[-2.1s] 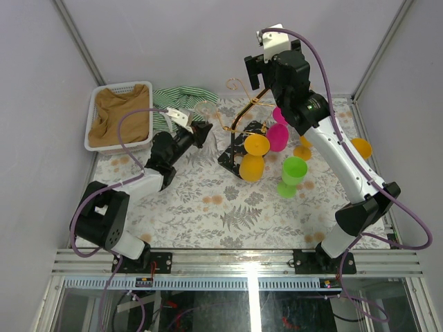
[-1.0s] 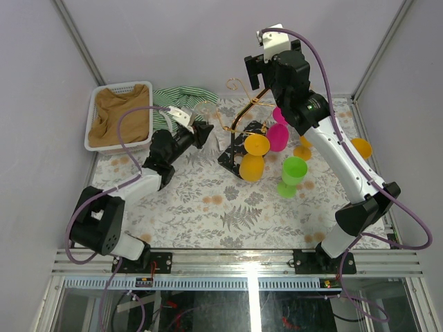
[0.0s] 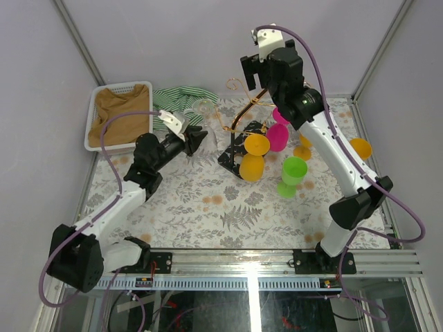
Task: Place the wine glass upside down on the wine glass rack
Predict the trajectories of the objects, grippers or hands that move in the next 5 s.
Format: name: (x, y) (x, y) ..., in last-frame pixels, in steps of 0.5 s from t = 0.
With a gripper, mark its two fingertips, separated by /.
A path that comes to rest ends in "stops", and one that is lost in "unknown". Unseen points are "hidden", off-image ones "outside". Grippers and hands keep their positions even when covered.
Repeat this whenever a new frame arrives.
orange plastic wine glass: (309, 139) (309, 139) (309, 139) (309, 139) (309, 139) (309, 139) (309, 139) (311, 137) (313, 135) (335, 102) (342, 60)
robot's left gripper: (205, 128)/(209, 132) (202, 117)/(207, 122) (192, 87)/(203, 92) (191, 93)/(202, 97) (189, 94)/(200, 98) (189, 95)/(201, 99) (190, 95)/(201, 99) (191, 96)/(202, 100) (190, 96)/(202, 99) (185, 80)/(198, 83) (186, 73)/(203, 70)
robot's right gripper: (253, 71)/(281, 60) (280, 56)/(310, 51) (328, 94)/(357, 94) (329, 110)/(343, 111) (323, 117)/(332, 118) (322, 123)/(329, 123) (319, 126)/(326, 127) (321, 129)/(323, 129) (326, 125)/(326, 125) (358, 91)/(358, 91) (372, 58)/(372, 58)

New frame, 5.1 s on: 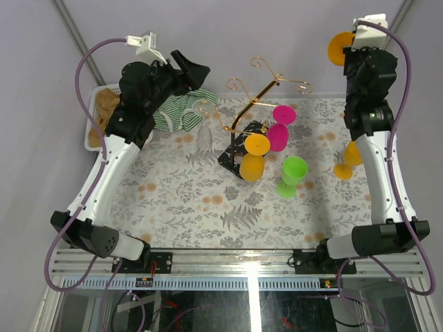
orange plastic wine glass: (344, 49) (287, 43) (242, 50) (231, 54) (226, 59) (223, 59) (225, 61) (219, 60) (193, 66) (183, 85) (194, 92)
robot's left gripper: (192, 72)/(208, 68) (204, 63)/(215, 54) (212, 51)/(212, 38) (218, 53)/(215, 38) (220, 54)/(217, 40) (219, 47)/(217, 41) (217, 44)/(216, 41) (206, 38)/(207, 37) (181, 48)/(183, 48) (182, 74)/(184, 74) (190, 78)/(191, 79)
robot's right gripper: (361, 46)/(361, 46) (297, 43)/(297, 43) (262, 51)/(262, 51) (248, 58)/(248, 58) (245, 67)/(245, 67) (244, 69)/(244, 69) (244, 72)/(250, 69) (241, 78)/(268, 65) (254, 68)/(287, 56) (265, 67)/(298, 57) (271, 67)/(304, 58)

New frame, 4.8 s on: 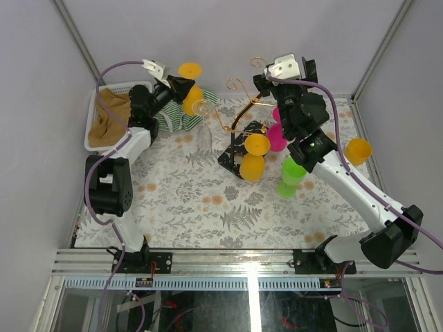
orange plastic wine glass: (192, 91) (198, 93) (202, 99) (216, 100) (219, 104) (227, 106) (230, 103) (232, 104) (236, 104) (233, 99) (229, 98)
robot's left gripper: (190, 78)/(192, 79) (197, 80)/(198, 82) (201, 87)/(202, 88) (216, 88)/(217, 90) (220, 92)/(221, 94) (228, 96)/(228, 98) (230, 92)/(231, 94) (232, 92)/(233, 94) (235, 92)/(235, 94) (232, 85)/(233, 87) (227, 85)/(228, 86)
robot's right gripper: (269, 67)/(302, 57) (274, 67)/(306, 58) (268, 71)/(298, 60) (262, 73)/(291, 61) (258, 77)/(286, 63) (257, 78)/(285, 64) (258, 78)/(286, 64) (258, 77)/(285, 63) (256, 74)/(283, 60) stops

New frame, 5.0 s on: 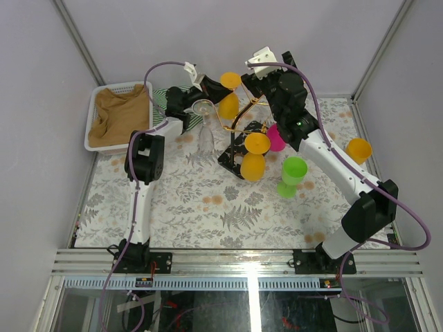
robot's left gripper: (227, 85)/(228, 87) (225, 88)/(225, 90) (227, 91)/(227, 92) (227, 93)/(230, 100) (220, 90)/(223, 98) (198, 83)/(203, 90) (174, 65)/(184, 71) (168, 54)/(184, 60) (189, 61)/(211, 77) (187, 85)/(211, 101) (180, 86)/(205, 102)
robot's right gripper: (256, 73)/(283, 58) (256, 73)/(282, 58) (255, 73)/(282, 58) (255, 73)/(282, 59) (255, 74)/(281, 60) (256, 70)/(283, 56) (289, 57)/(318, 51) (330, 94)/(360, 95) (320, 122)/(349, 122) (316, 102)/(341, 104) (325, 86)/(346, 94)

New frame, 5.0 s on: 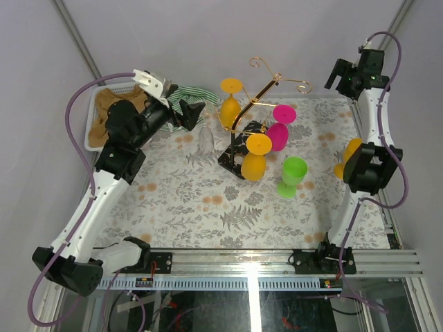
robot's left gripper: (180, 86)/(205, 102) (187, 95)/(210, 111) (195, 123)/(214, 140) (199, 118)/(217, 136) (199, 117)/(217, 136) (200, 116)/(218, 137) (200, 116)/(218, 137) (200, 117)/(218, 137) (201, 117)/(219, 137) (202, 113)/(220, 134) (203, 114)/(220, 134)
robot's right gripper: (325, 86)/(346, 94) (310, 91)/(327, 101) (309, 90)/(326, 101) (295, 95)/(310, 106) (282, 111)/(297, 121) (274, 114)/(289, 124) (271, 114)/(287, 123) (273, 117)/(288, 128) (279, 106)/(292, 117) (273, 110)/(284, 122) (258, 115)/(271, 126)

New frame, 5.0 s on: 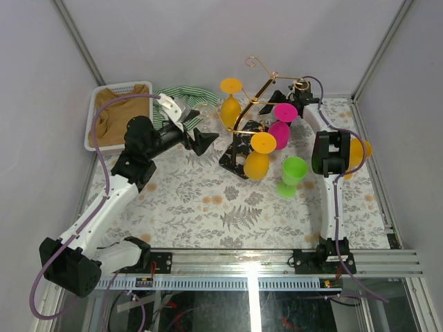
orange plastic wine glass: (231, 105) (231, 105) (232, 106) (226, 110) (220, 117) (218, 121) (221, 121) (227, 117) (234, 114) stops
orange plastic wine glass: (260, 156) (260, 156) (257, 158) (256, 162) (255, 170) (251, 176) (250, 177) (252, 174) (255, 171) stops
pink plastic wine glass: (282, 127) (282, 127) (280, 129) (278, 131) (274, 137) (270, 142) (272, 144) (277, 143) (283, 142) stops
clear wine glass: (206, 129) (206, 129) (205, 129) (202, 135) (197, 146) (194, 151) (195, 150) (199, 144) (204, 138) stops
gold wine glass rack with black marbled base: (250, 122) (250, 122) (251, 124) (246, 127) (241, 134) (238, 138) (240, 139) (246, 136) (252, 134) stops
robot's right gripper: (259, 115)/(271, 126) (257, 120)/(270, 129) (257, 122)/(270, 130) (249, 126)/(262, 132) (242, 133)/(256, 137) (240, 140)/(254, 142) (240, 140)/(254, 142) (251, 138)/(264, 144) (264, 133)/(277, 140) (263, 132)/(274, 141) (267, 130)/(279, 139)

